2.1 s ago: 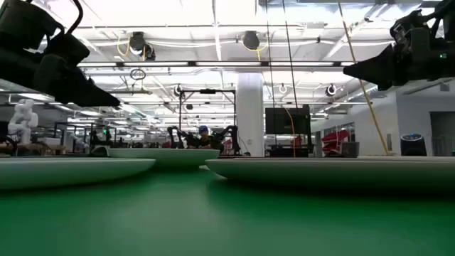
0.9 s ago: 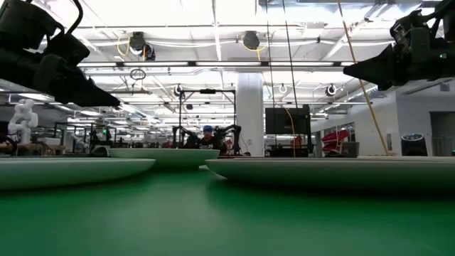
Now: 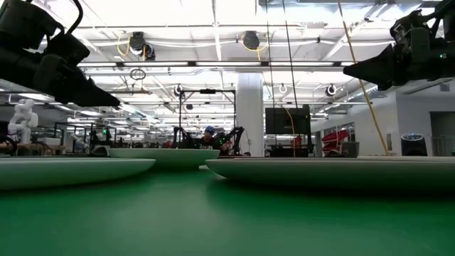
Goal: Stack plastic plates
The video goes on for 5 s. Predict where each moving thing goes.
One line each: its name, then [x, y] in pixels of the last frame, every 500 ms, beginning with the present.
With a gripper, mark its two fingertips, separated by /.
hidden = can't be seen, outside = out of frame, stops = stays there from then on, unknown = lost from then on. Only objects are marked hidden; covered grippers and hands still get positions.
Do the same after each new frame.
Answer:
robot's left gripper: [120, 104]/[116, 102] [127, 79]/[125, 74] [113, 3]/outside [113, 5]/outside outside [146, 26]/[147, 19] [146, 25]/[147, 16] [144, 11]/outside [140, 3]/outside stops
robot's right gripper: [345, 81]/[345, 81] [345, 66]/[345, 66] [335, 43]/[335, 43] [321, 55]/[321, 55] [313, 71]/[313, 71] [272, 85]/[273, 85] [226, 74]/[226, 74] [178, 89]/[178, 89] [154, 131]/[154, 131] [141, 124]/[150, 129] [145, 153]/[167, 159]

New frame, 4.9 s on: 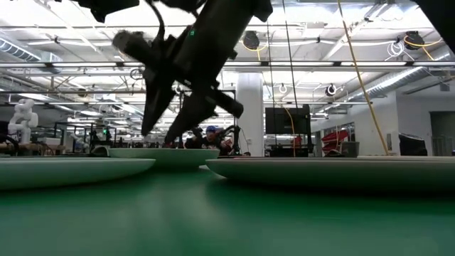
large flat white plate: [50, 173] [48, 173] [46, 172] [46, 164] [73, 100] [156, 36] [278, 36] [350, 100] [353, 146] [348, 163] [348, 164]
robot's left gripper: [140, 2]/outside [140, 2]/outside [140, 2]/outside [140, 2]/outside [140, 3]/outside [140, 2]/outside [139, 2]/outside [144, 9]/outside [154, 19]/[155, 12] [155, 18]/[156, 10] [170, 50]/[173, 42]
robot's right gripper: [145, 138]/[166, 145] [130, 165]/[152, 171] [128, 160]/[131, 161] [124, 156]/[125, 157] [134, 108]/[134, 108] [217, 64]/[217, 64] [259, 52]/[259, 52] [310, 97]/[310, 97] [316, 112]/[316, 114] [312, 110]/[312, 114] [288, 66]/[286, 68]

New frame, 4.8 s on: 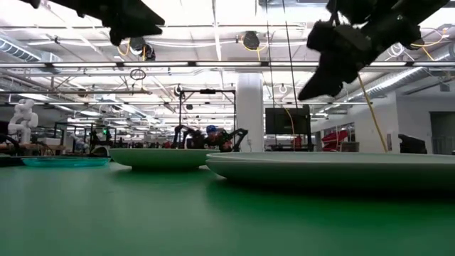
deep white plate: [164, 158] [164, 158] [164, 158] [164, 158] [164, 158] [164, 158] [164, 158] [164, 158] [164, 158] [168, 146] [159, 155]
robot's left gripper: [164, 33]/[166, 24] [176, 57]/[180, 49] [179, 47]/[184, 39] [175, 50]/[181, 43] [165, 72]/[172, 66] [146, 95]/[152, 92] [141, 125]/[143, 124] [145, 138]/[146, 139] [142, 152]/[146, 154] [142, 161]/[144, 163] [145, 159]/[146, 159]
robot's right gripper: [297, 94]/[297, 96] [307, 39]/[304, 42] [325, 37]/[322, 39] [326, 10]/[324, 12] [333, 16]/[330, 18] [328, 34]/[327, 36] [325, 37]/[325, 39] [324, 42]/[324, 43] [324, 45]/[324, 47] stops

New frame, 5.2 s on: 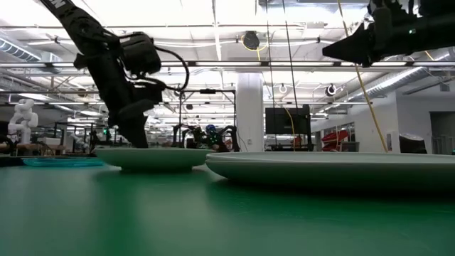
deep white plate: [155, 159] [168, 140] [188, 118] [202, 102] [208, 95] [214, 94] [252, 97] [317, 119] [341, 137] [339, 145] [338, 149]
robot's left gripper: [147, 151]/[147, 151] [155, 125]/[156, 125] [175, 102]/[175, 102] [181, 91]/[181, 91] [182, 87]/[183, 87] [187, 83]/[190, 80] [175, 54]/[181, 48] [169, 37]/[174, 30] [169, 39]/[174, 32] stops
robot's right gripper: [322, 52]/[322, 54] [292, 55]/[293, 58] [251, 69]/[255, 75] [236, 74]/[243, 84] [237, 81]/[242, 87] [242, 89]/[243, 90] [257, 91]/[257, 92] [314, 111]/[314, 112] [313, 130]/[313, 132] [308, 132]/[310, 138] [306, 130]/[308, 135]

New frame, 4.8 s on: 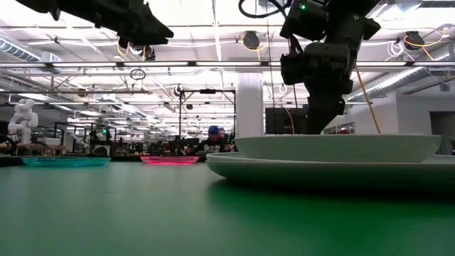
small beige plate: hidden hidden hidden hidden hidden hidden hidden hidden hidden [355, 119] [308, 88]
robot's left gripper: [168, 41]/[174, 35] [170, 32]/[175, 26] [159, 41]/[167, 41] [157, 45]/[165, 45] [157, 47]/[165, 47] stops
robot's right gripper: [307, 131]/[309, 137] [296, 114]/[300, 118] [286, 88]/[291, 92] [330, 98]/[336, 99] [364, 134]/[371, 133] [361, 151]/[373, 150] [355, 165]/[365, 163] [356, 164]/[357, 164] [361, 159]/[361, 158] [331, 118]/[331, 118] [281, 53]/[281, 54]

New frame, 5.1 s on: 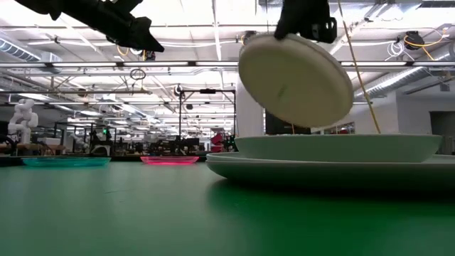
small beige plate: [296, 80] [301, 71] [316, 48] [341, 85] [327, 89] [333, 129] hidden hidden hidden hidden hidden
robot's left gripper: [156, 49]/[164, 50] [157, 46]/[165, 47] [157, 46]/[165, 47] [157, 46]/[165, 47] [157, 46]/[165, 47] [157, 46]/[165, 47] [157, 46]/[165, 47] [157, 46]/[165, 47] [159, 45]/[167, 45] [160, 74]/[166, 71] [164, 129]/[166, 134]
robot's right gripper: [275, 39]/[275, 40] [285, 23]/[285, 24] outside [441, 60]/[440, 60] [404, 74]/[404, 74] [412, 122]/[411, 122] [424, 124]/[397, 122] [356, 81]/[346, 78] [321, 25]/[319, 26] [303, 48]/[303, 48] [298, 27]/[300, 26]

